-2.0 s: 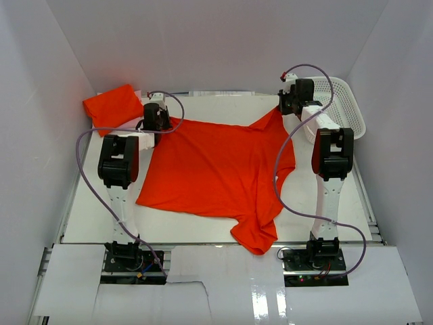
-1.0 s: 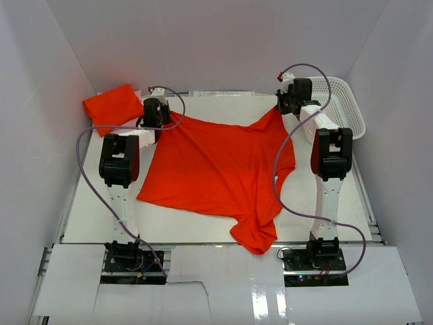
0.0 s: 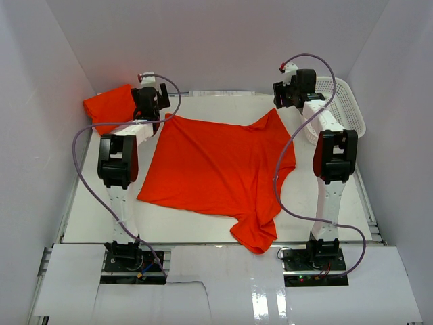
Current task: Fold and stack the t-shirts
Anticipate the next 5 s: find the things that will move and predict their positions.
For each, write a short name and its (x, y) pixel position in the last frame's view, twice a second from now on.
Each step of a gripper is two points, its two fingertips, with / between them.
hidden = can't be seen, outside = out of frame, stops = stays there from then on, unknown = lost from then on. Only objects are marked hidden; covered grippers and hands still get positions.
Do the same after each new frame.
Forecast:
red t-shirt: (223, 170) (223, 170) (223, 170) (223, 170) (228, 170) (229, 170) (229, 169) (229, 169) (229, 169) (229, 167) (230, 159)
robot's left gripper: (144, 99)/(163, 96) (160, 104)/(178, 105) (182, 135)/(185, 135) (183, 148)/(184, 148) (181, 151)/(181, 151) (181, 151)/(181, 151) (176, 133)/(176, 133) (175, 144)/(179, 144) (181, 127)/(195, 130) (179, 131)/(193, 134) (180, 123)/(194, 127)
robot's right gripper: (275, 102)/(287, 98) (278, 123)/(286, 121) (283, 153)/(283, 153) (287, 161)/(287, 161) (302, 158)/(302, 158) (301, 154)/(301, 154) (293, 148)/(302, 146) (272, 157)/(287, 151) (272, 157)/(288, 151) (271, 154)/(286, 149) (270, 141)/(285, 136)

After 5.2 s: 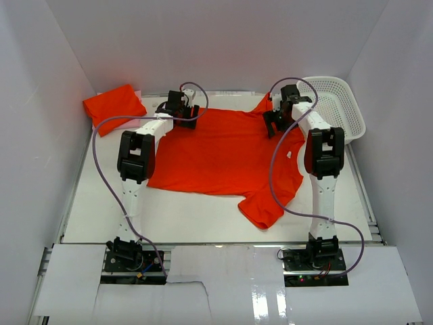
robot's left gripper: (180, 122)/(194, 125) (175, 109)/(191, 111) (142, 115)/(165, 114) (132, 158)/(154, 154) (134, 168)/(154, 162) stops
robot's right gripper: (270, 137)/(284, 133) (271, 134)/(285, 128) (272, 160)/(286, 148) (286, 219)/(290, 201) (286, 232)/(287, 214) (273, 231)/(275, 215) (269, 233)/(270, 218) (261, 230)/(262, 215) (261, 230)/(262, 215) (265, 228)/(266, 216) (267, 230)/(268, 221)

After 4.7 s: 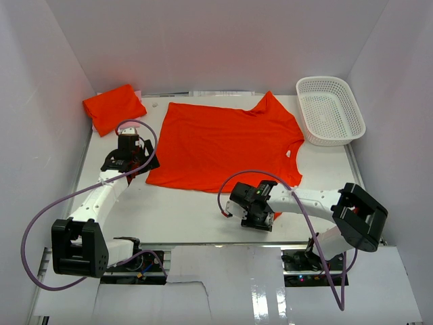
robot's left gripper: (134, 170)/(154, 163) (134, 170)/(155, 163) (134, 175)/(154, 168) (140, 186)/(158, 176) (144, 192)/(159, 180) (143, 189)/(157, 176) (143, 185)/(150, 178) (149, 179)/(149, 179) (151, 180)/(151, 180) (150, 170)/(150, 170) (150, 170)/(150, 170)
robot's right gripper: (267, 229)/(268, 220) (266, 230)/(267, 222) (262, 224)/(262, 224) (266, 220)/(266, 220) (267, 220)/(267, 220) (267, 220)/(267, 220) (268, 219)/(268, 219) (269, 219)/(269, 219) (274, 205)/(274, 205) (275, 190)/(275, 190) (286, 179)/(286, 179)

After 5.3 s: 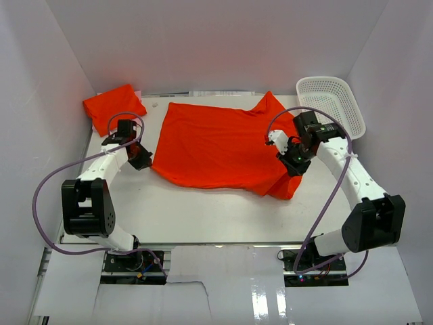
red t-shirt: (229, 147) (230, 145) (230, 142) (230, 141) (230, 140) stops
robot's left gripper: (150, 164)/(150, 164) (149, 158)/(149, 158) (150, 159)/(150, 159) (151, 150)/(151, 150) (152, 146)/(152, 146) (152, 137)/(152, 137) (155, 134)/(155, 134) (156, 130)/(156, 130) (157, 133)/(157, 133) (158, 132)/(158, 132) (161, 135)/(162, 133)
robot's right gripper: (290, 175)/(290, 175) (292, 168)/(292, 168) (297, 161)/(297, 161) (298, 159)/(298, 159) (298, 155)/(298, 155) (297, 150)/(297, 150) (295, 147)/(295, 147) (294, 138)/(294, 138) (291, 141)/(291, 141) (291, 138)/(291, 138) (291, 136)/(291, 136)

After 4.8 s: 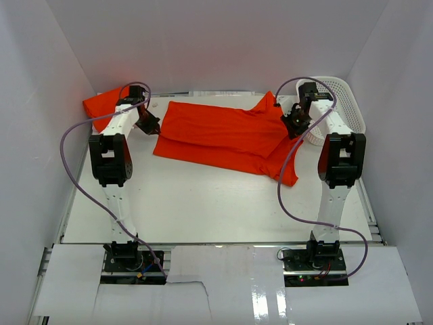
robot's left gripper: (159, 133)/(159, 133) (157, 137)/(164, 128) (152, 118)/(160, 108) (208, 148)/(220, 147) (219, 160)/(230, 161) (239, 164)/(249, 166) (237, 165)/(247, 167) (237, 166)/(247, 167) (237, 167)/(248, 168) (238, 168)/(248, 170) (237, 171)/(248, 173)
robot's right gripper: (291, 138)/(291, 138) (290, 135)/(293, 133) (286, 134)/(294, 129) (272, 158)/(278, 153) (264, 160)/(270, 158) (263, 157)/(269, 154) (267, 155)/(267, 154) (265, 144)/(265, 144) (252, 129)/(262, 124) (273, 142)/(285, 135) (287, 179)/(299, 177)

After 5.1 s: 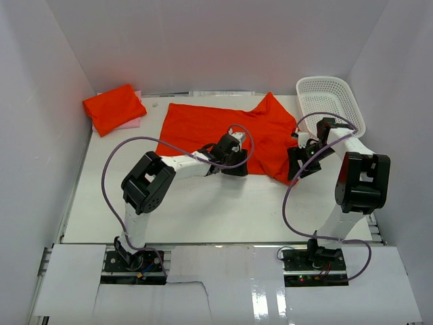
red t-shirt: (230, 138) (230, 138) (231, 139) (232, 140) (232, 140) (232, 140) (232, 141) (233, 142) (236, 145) (235, 147) (232, 151)
robot's left gripper: (237, 172)/(247, 174) (237, 172)/(247, 174) (237, 173)/(247, 174) (236, 173)/(247, 175) (236, 174)/(246, 176) (236, 174)/(246, 176) (235, 174)/(246, 176) (235, 174)/(245, 176) (235, 174)/(245, 176) (233, 177)/(243, 179) (230, 186)/(242, 188)
robot's right gripper: (288, 180)/(299, 177) (284, 183)/(293, 182) (288, 182)/(288, 182) (302, 188)/(303, 188) (302, 186)/(308, 186) (296, 184)/(302, 184) (293, 185)/(298, 185) (295, 191)/(295, 191) (303, 194)/(303, 194) (305, 186)/(313, 185) (295, 179)/(303, 177)

